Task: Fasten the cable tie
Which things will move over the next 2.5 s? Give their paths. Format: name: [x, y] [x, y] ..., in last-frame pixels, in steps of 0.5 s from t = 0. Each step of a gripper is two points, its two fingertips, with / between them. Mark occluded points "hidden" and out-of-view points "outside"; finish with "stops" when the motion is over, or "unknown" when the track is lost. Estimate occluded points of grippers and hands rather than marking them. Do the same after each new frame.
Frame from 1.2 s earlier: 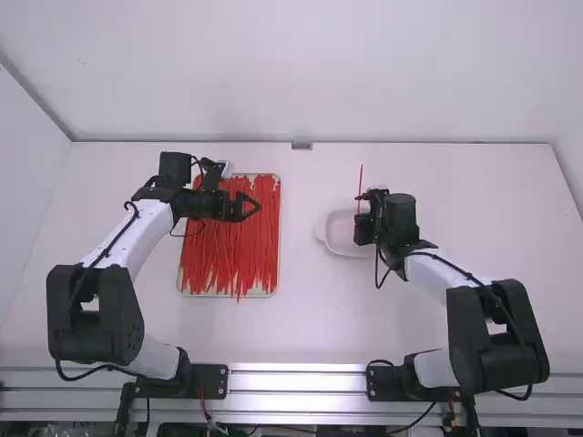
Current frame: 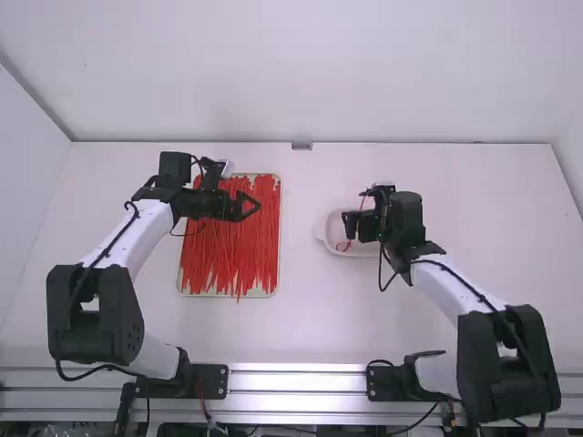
robot's left gripper: [235, 203]/[260, 206] [222, 198]/[251, 202] [206, 188]/[240, 194] [204, 185]/[236, 191] [185, 188]/[210, 192] [178, 215]/[190, 216]
robot's right gripper: [343, 215]/[376, 210] [357, 206]/[395, 201] [362, 204]/[401, 200] [383, 210]/[419, 208] [402, 240]/[426, 241] [403, 265]/[413, 265]

